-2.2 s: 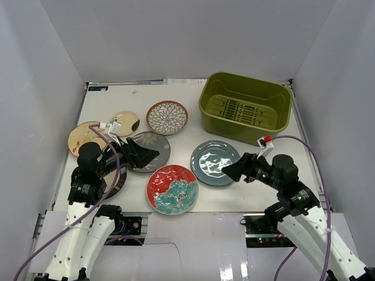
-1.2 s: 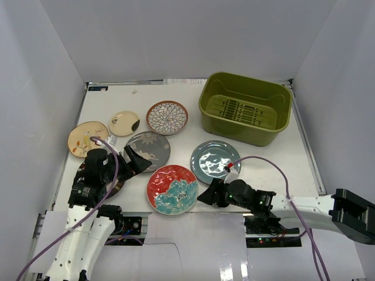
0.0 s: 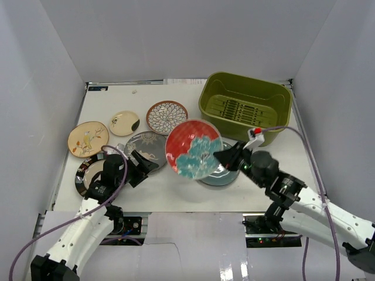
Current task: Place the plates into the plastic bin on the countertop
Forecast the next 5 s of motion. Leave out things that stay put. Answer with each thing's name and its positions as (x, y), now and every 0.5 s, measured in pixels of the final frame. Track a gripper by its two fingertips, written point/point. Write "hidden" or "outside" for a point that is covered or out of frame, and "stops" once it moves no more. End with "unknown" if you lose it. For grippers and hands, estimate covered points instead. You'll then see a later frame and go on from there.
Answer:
red and teal flower plate: (194, 149) (216, 121) (234, 111) (241, 109) (241, 112) (241, 114) stops
plain blue-green plate: (216, 163) (216, 163) (216, 163) (216, 164) (216, 165) (217, 166) (213, 170) (207, 173) (207, 172) (213, 160) (217, 135)
robot's left gripper: (147, 175)/(158, 165) (175, 173)/(189, 168) (187, 165)/(201, 162) (193, 163)/(204, 160) (198, 162)/(201, 161) (199, 162)/(201, 161) (192, 168)/(193, 167) (187, 166)/(188, 166) (186, 166)/(187, 165) (191, 159)/(192, 159) (183, 153)/(191, 151)
robot's right gripper: (215, 152)/(216, 152) (267, 84)/(267, 84) (260, 106)/(261, 107) (256, 116)/(256, 116) (250, 113)/(263, 122) (252, 98)/(266, 106) (247, 124)/(260, 128) (246, 140)/(260, 142) (234, 164)/(244, 167) (228, 173)/(235, 175) (229, 161)/(230, 161)

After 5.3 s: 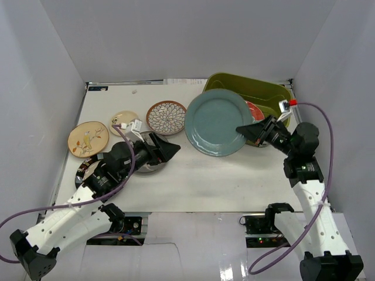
plain blue-green plate: (219, 122) (246, 82) (254, 90) (251, 97) (245, 104) (243, 109) (243, 114) stops
grey reindeer plate: (147, 152) (147, 152) (147, 152) (147, 152) (147, 152) (147, 151) (150, 147) (158, 154) (169, 169) (186, 171) (203, 142)
robot's left gripper: (166, 149)/(179, 146) (146, 167)/(163, 162) (143, 173)/(159, 166) (139, 176)/(154, 166) (135, 181)/(149, 169) (139, 170)/(147, 158) (141, 165)/(142, 162) (144, 164)/(144, 164) (150, 176)/(150, 176) (165, 176)/(165, 176) (164, 151)/(173, 146)
robot's right gripper: (237, 128)/(237, 128) (263, 90)/(263, 90) (270, 96)/(270, 97) (265, 100)/(266, 101) (258, 106)/(259, 108) (256, 99)/(266, 110) (231, 130)/(242, 136) (207, 166)/(217, 168) (196, 168)/(207, 171) (196, 168)/(205, 170) (219, 132)/(219, 133)

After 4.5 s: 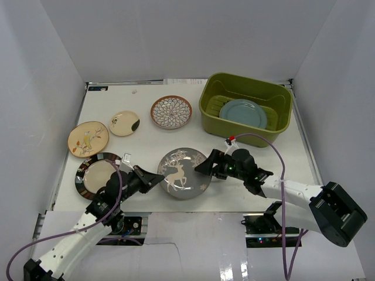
grey reindeer plate: (185, 173) (201, 144) (229, 115) (246, 100) (246, 107) (247, 114) (250, 116) (248, 115) stops
petal-pattern plate with brown rim: (171, 112) (171, 112) (171, 112) (171, 112) (172, 111) (174, 113) (168, 122) (172, 100) (197, 84) (226, 93) (239, 98)
robot's left gripper: (164, 176)/(164, 176) (165, 153)/(173, 148) (161, 138)/(175, 131) (153, 137)/(166, 126) (156, 129)/(167, 118) (161, 121)/(161, 121) (152, 131)/(152, 131) (144, 115)/(144, 115) (179, 92)/(179, 92) (208, 99)/(209, 98) (223, 100)/(223, 99)
robot's right gripper: (195, 168)/(206, 171) (215, 137)/(216, 137) (260, 86)/(261, 87) (257, 100)/(258, 101) (258, 107)/(259, 108) (254, 107)/(265, 118) (258, 112)/(270, 122) (254, 123)/(266, 130) (252, 140)/(261, 143) (249, 152)/(254, 155) (248, 154)/(254, 156)

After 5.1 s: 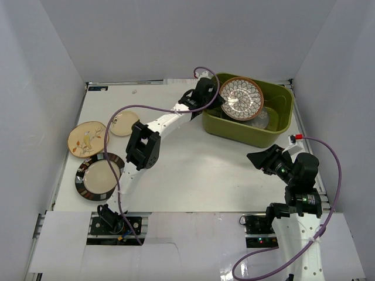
petal-pattern plate with brown rim: (241, 98) (244, 105) (249, 111) stops
beige plate with dark striped rim: (101, 176) (101, 176) (101, 176) (101, 176) (101, 176) (101, 176) (101, 176) (101, 176) (135, 177) (184, 123) (248, 93)
robot's left gripper: (224, 101)/(224, 101) (225, 103)/(231, 100) (225, 103)/(240, 98) (191, 50)/(211, 48) (120, 114)/(139, 105) (90, 157)/(101, 140) (78, 166)/(86, 148) (72, 171)/(81, 154) (77, 168)/(86, 152) (85, 160)/(89, 144) (88, 154)/(90, 141)
robot's right gripper: (248, 154)/(254, 156) (251, 153)/(258, 155) (251, 149)/(264, 154) (245, 149)/(257, 153) (204, 165)/(216, 163) (150, 175)/(158, 173) (127, 176)/(135, 176) (117, 174)/(122, 175) (152, 175)/(153, 175) (199, 135)/(199, 135) (269, 97)/(269, 97)

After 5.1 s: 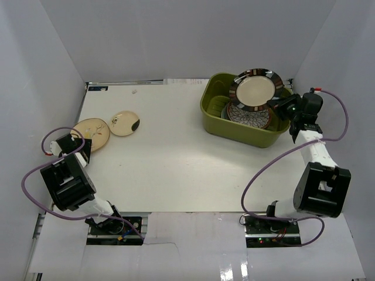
beige plate with dark striped rim: (256, 90) (251, 107) (250, 110) (248, 112) stops
tan bird plate: (89, 135) (90, 132) (91, 132) (93, 132) (89, 110) (148, 87) (215, 81) (240, 93) (248, 107) (251, 112) (251, 112)
robot's left gripper: (88, 154)/(90, 141) (89, 151)/(90, 145) (90, 150)/(90, 148) (86, 147)/(86, 146) (78, 127)/(78, 125) (125, 100)/(125, 99) (200, 82)/(200, 80) (228, 103)/(230, 102) (228, 98)/(242, 90) (140, 85)/(156, 74) (114, 143)/(122, 129)
robot's right gripper: (268, 101)/(268, 101) (263, 110)/(267, 118) (262, 108)/(271, 119) (241, 112)/(252, 119) (244, 106)/(257, 112) (248, 111)/(252, 114) (261, 114)/(261, 114) (262, 114)/(262, 114) (264, 114)/(265, 115) (260, 116)/(263, 117) (249, 123)/(252, 124)

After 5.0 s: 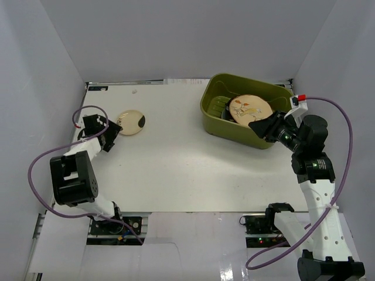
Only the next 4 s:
small cream plate with dark patch: (130, 122) (130, 122) (166, 98) (205, 76) (255, 97) (256, 104) (254, 110) stops
robot's left gripper: (113, 143)/(121, 129) (121, 135)/(122, 131) (124, 126)/(124, 126) (189, 83)/(189, 83) (240, 101)/(240, 101) (241, 106)/(241, 106) (232, 107)/(245, 103) (215, 80)/(233, 80) (143, 130)/(157, 136)
robot's right gripper: (249, 123)/(253, 124) (245, 125)/(248, 125) (239, 126)/(242, 126) (257, 106)/(260, 107) (264, 104)/(267, 104) (261, 109)/(265, 109) (263, 109)/(268, 109) (274, 113)/(293, 115) (263, 140)/(283, 141)

